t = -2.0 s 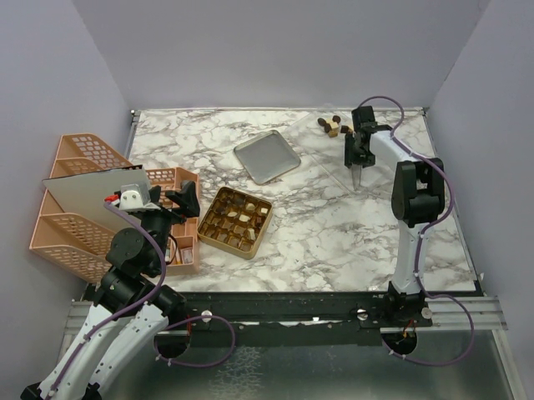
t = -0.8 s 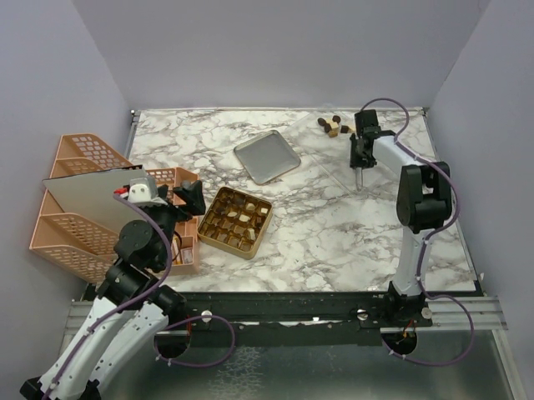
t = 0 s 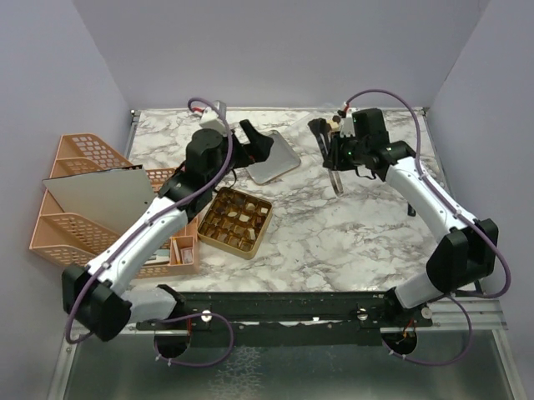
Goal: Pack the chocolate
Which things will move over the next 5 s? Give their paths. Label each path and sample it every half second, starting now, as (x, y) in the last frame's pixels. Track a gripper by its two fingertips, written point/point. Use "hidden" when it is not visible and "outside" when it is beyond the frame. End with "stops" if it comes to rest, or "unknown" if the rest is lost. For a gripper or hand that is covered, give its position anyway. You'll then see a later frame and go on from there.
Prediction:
black-tipped metal tongs: (327, 157) (315, 161) (294, 185) (272, 226) (269, 243) (268, 246) (267, 246) (268, 243) (267, 231) (269, 224) (271, 213)
brown chocolate piece: (313, 123) (299, 125) (270, 152) (244, 199) (239, 220) (238, 225) stops
robot's left gripper: (244, 144)/(270, 138) (270, 139)/(293, 132) (212, 133)/(244, 132) (155, 172)/(189, 166) (143, 178)/(177, 170) (143, 178)/(177, 170) (143, 178)/(177, 170) (145, 178)/(178, 170) (197, 182)/(225, 177) (215, 189)/(241, 185) (217, 191)/(242, 188)
robot's right gripper: (326, 164)/(331, 163) (312, 170)/(317, 169) (293, 193)/(298, 191) (272, 233)/(276, 230) (270, 249)/(275, 246) (269, 253)/(275, 248) (268, 254)/(275, 248) (267, 251)/(274, 246) (264, 238)/(271, 233) (263, 229)/(269, 224) (269, 218)/(276, 214)

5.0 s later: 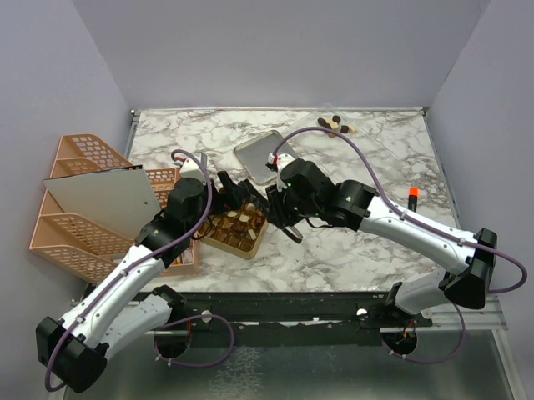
black-tipped metal tongs: (271, 212) (272, 212) (270, 209) (270, 204) (270, 200) (299, 171) (330, 144) (344, 135) (344, 130) (340, 129) (337, 132)
robot's left gripper: (217, 191)/(243, 188) (218, 191)/(244, 188) (226, 189)/(252, 185) (226, 190)/(252, 187) (224, 191)/(250, 188) (201, 179)/(231, 177) (189, 184)/(220, 183) (186, 185)/(218, 184) stops
robot's right gripper: (269, 218)/(276, 214) (269, 217)/(277, 213) (266, 215)/(273, 211) (268, 211)/(275, 207) (267, 205)/(274, 201) (292, 183)/(301, 180) (328, 147)/(336, 146) (341, 145)/(349, 144) (340, 139)/(348, 138) stops

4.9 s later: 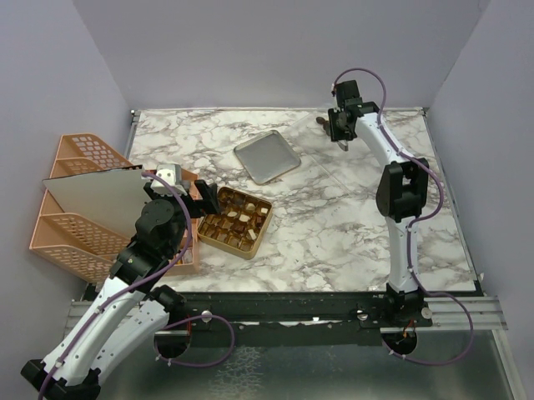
black-tipped metal tongs: (337, 132) (337, 132) (336, 138) (340, 139) (337, 143) (305, 161) (277, 203) (258, 226) (253, 227) (255, 217) (261, 202)
caramel-coloured chocolate piece: hidden hidden hidden hidden (325, 126) (282, 138) (250, 183) (230, 209) (225, 214) (224, 218) (225, 222)
robot's left gripper: (183, 185)/(215, 184) (183, 185)/(215, 184) (182, 185)/(215, 184) (182, 185)/(215, 184) (182, 185)/(214, 183) (180, 185)/(212, 183) (173, 185)/(205, 181) (165, 186)/(198, 180) stops
robot's right gripper: (336, 140)/(344, 139) (335, 140)/(344, 139) (336, 144)/(343, 143) (339, 145)/(345, 145) (337, 147)/(342, 146) (304, 166)/(309, 164) (276, 209)/(282, 206) (258, 232)/(262, 229) (253, 233)/(258, 229) (250, 233)/(257, 227) (251, 219)/(258, 213)

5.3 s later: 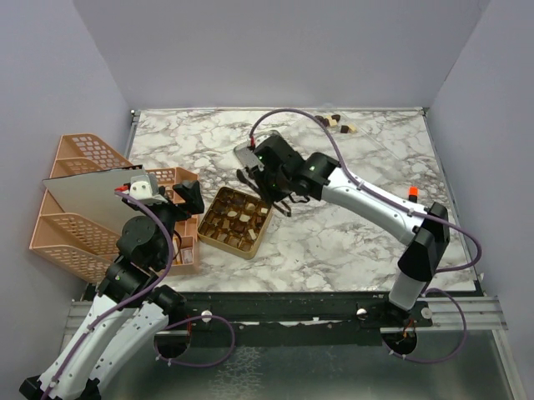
black-tipped metal tongs: (264, 193) (312, 157) (342, 145) (349, 138) (348, 137) (346, 137) (347, 141) (347, 145) (305, 157) (268, 187) (252, 207)
dark square chocolate piece: (345, 129) (345, 129) hidden (345, 129) hidden hidden hidden (337, 127) (286, 135) (241, 166) (224, 190)
robot's right gripper: (264, 196)/(272, 191) (313, 157)/(322, 155) (344, 150)/(352, 150) (347, 142)/(355, 141) (346, 142)/(354, 141) (346, 141)/(352, 140) (348, 141)/(353, 141) (345, 148)/(350, 148) (304, 161)/(309, 160) (269, 191)/(273, 190) (247, 218)/(251, 216)

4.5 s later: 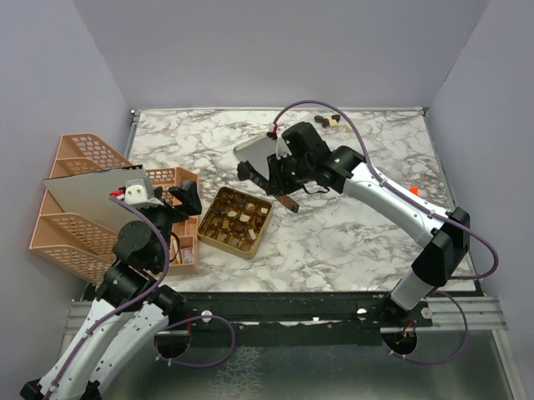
black-tipped metal tongs: (268, 188) (252, 208) (243, 219) (240, 219) (242, 211) (265, 185) (303, 153) (343, 138) (356, 137) stops
dark square chocolate piece: (241, 167) (224, 191) (214, 205) (212, 208) (212, 210) (214, 216) stops
robot's right gripper: (269, 191)/(273, 189) (247, 218)/(252, 216) (242, 225)/(247, 222) (240, 226)/(246, 222) (236, 220)/(243, 216) (253, 195)/(260, 191) (302, 156)/(309, 153) (344, 146)/(352, 146) (354, 140)/(362, 140) (353, 142)/(362, 142) (352, 144)/(359, 143)

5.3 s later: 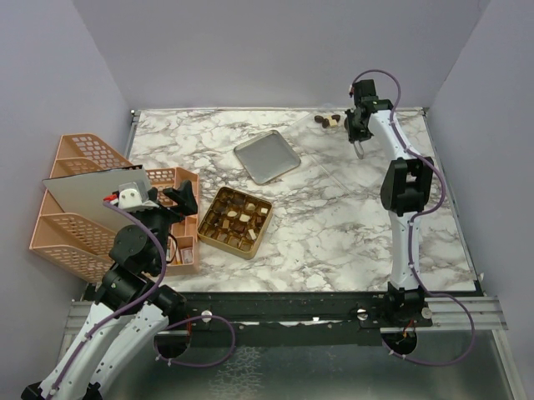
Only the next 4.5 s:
black-tipped metal tongs: (355, 138) (354, 145) (334, 152) (288, 186) (280, 224) (279, 243) (281, 248) (283, 252) (283, 224) (284, 197)
white chocolate piece: hidden hidden (320, 127) (261, 166) (245, 209) (240, 232) (242, 240) (245, 245) stops
robot's right gripper: (354, 142)/(358, 141) (354, 147)/(358, 147) (332, 154)/(336, 154) (287, 189)/(291, 188) (279, 228)/(283, 225) (280, 247)/(283, 244) (282, 253)/(285, 250) (283, 257)/(288, 252) (277, 243)/(282, 238) (283, 201)/(289, 197)

